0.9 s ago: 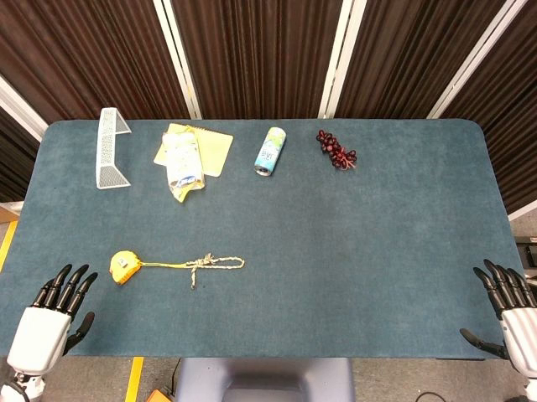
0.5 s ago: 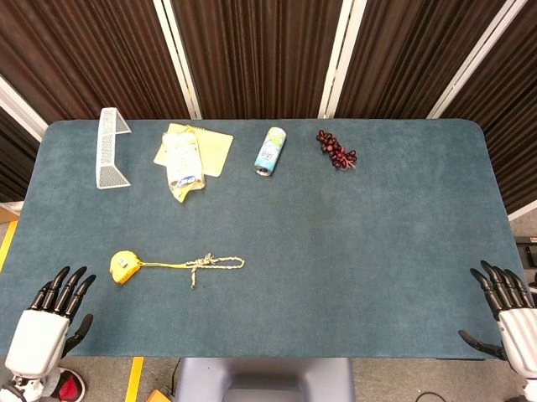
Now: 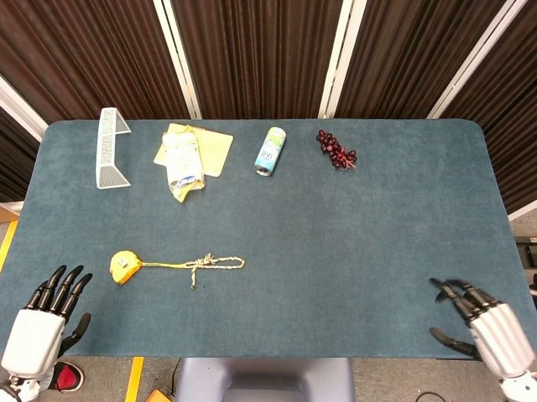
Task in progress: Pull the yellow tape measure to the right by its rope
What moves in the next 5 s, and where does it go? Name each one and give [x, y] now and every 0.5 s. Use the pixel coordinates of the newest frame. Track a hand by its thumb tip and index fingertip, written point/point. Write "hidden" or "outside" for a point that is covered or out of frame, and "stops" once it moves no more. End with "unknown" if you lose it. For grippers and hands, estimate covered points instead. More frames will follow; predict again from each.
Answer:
yellow tape measure: [125, 266] [125, 266] [125, 266] [125, 266] [125, 266] [125, 266] [125, 266] [125, 266] [125, 266] [138, 266] [179, 264]
left robot hand: [88, 315]/[91, 275] [82, 313]/[84, 273] [82, 313]/[84, 273] [82, 314]/[83, 273] [83, 315]/[85, 274] [82, 317]/[84, 277] [82, 320]/[84, 279] [84, 322]/[86, 282] [85, 324]/[88, 284] [88, 324]/[92, 284] [97, 323]/[105, 285]
right robot hand: [431, 330]/[431, 280] [367, 332]/[348, 300] [328, 307]/[312, 285] [298, 297]/[286, 281] [279, 290]/[270, 277] [265, 285]/[257, 272] [252, 279]/[245, 267] [245, 276]/[239, 264] [246, 272]/[242, 264] [257, 260]/[254, 255] [298, 251]/[296, 246]

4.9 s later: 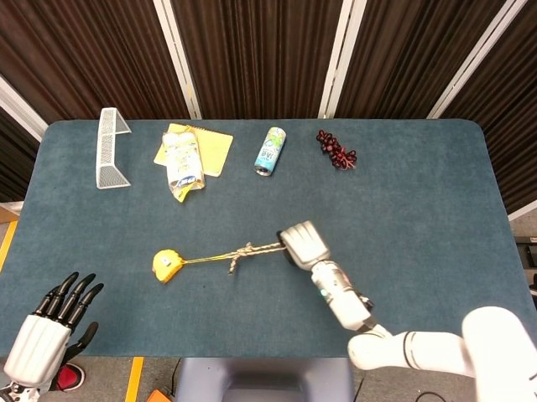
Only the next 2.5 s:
yellow tape measure: [167, 265] [229, 263] [292, 265] [347, 267] stops
left robot hand: [96, 323]/[102, 285] [104, 322]/[114, 286] stops
right robot hand: [285, 250]/[283, 245] [351, 255]/[348, 250] [420, 255]/[419, 250] [477, 241]/[477, 235] [451, 250]/[456, 239] [458, 273]/[482, 215]

